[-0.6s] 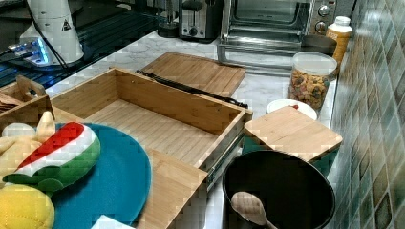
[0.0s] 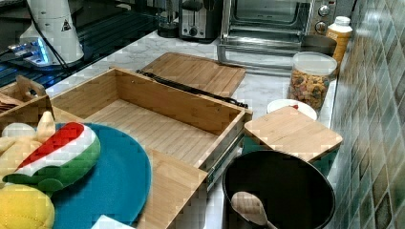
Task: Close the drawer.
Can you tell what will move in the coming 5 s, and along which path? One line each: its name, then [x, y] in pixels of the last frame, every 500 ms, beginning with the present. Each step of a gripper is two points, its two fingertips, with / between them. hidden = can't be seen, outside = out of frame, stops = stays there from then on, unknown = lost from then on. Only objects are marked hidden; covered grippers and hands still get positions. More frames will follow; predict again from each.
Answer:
wooden drawer with black handle: [156, 125] [156, 125] [156, 125] [156, 125] [156, 125] [156, 125] [148, 132] [138, 139] [125, 150] [108, 166] [90, 181]
black robot gripper: outside outside [206, 67]/[211, 68] [203, 78]/[208, 79] [203, 84]/[207, 85] [204, 87]/[208, 87] [194, 93]/[198, 94] [181, 100]/[186, 101] [168, 110]/[173, 111] [153, 123]/[158, 124] [138, 136]/[143, 138]

